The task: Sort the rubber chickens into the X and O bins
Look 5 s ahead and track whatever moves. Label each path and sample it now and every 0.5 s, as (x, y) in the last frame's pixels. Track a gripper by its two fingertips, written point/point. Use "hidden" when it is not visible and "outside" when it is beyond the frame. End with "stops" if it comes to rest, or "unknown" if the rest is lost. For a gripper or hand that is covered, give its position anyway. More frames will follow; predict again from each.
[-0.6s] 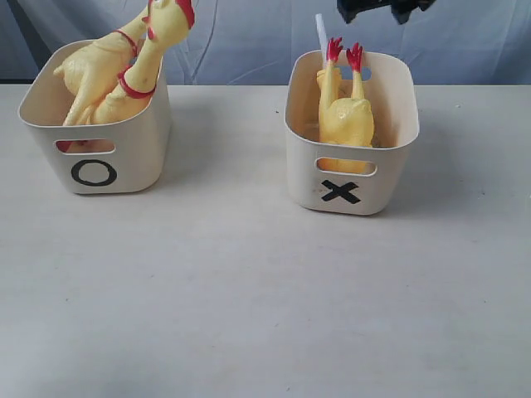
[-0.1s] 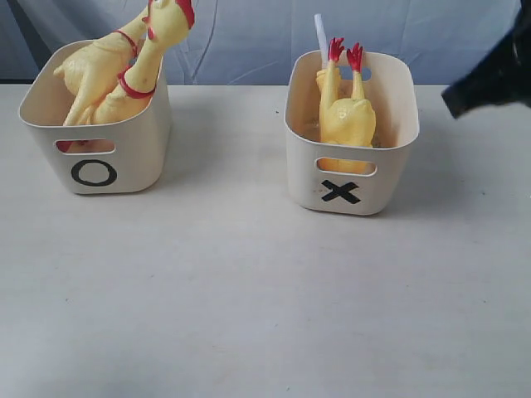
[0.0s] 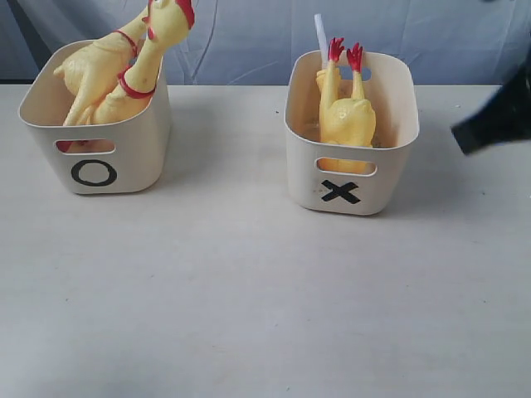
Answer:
robot's right gripper: (500, 120)/(500, 119) outside outside outside outside stops

